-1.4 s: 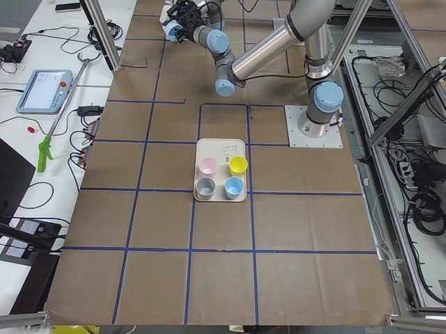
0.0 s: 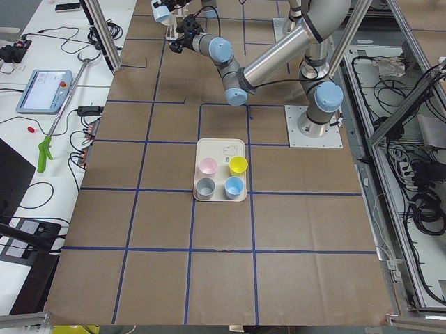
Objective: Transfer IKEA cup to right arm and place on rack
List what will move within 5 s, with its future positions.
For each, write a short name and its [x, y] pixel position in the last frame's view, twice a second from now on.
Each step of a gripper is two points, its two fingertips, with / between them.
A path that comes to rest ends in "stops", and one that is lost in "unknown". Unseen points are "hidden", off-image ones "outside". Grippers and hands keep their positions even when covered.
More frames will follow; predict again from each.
robot's left gripper: [169, 41]/[182, 27] [156, 56]/[164, 39] [170, 72]/[173, 55] [192, 65]/[192, 50] [203, 59]/[203, 45] [200, 61]/[201, 47] stops
robot's right gripper: [154, 7]/[156, 13] outside outside outside outside outside outside outside outside outside outside

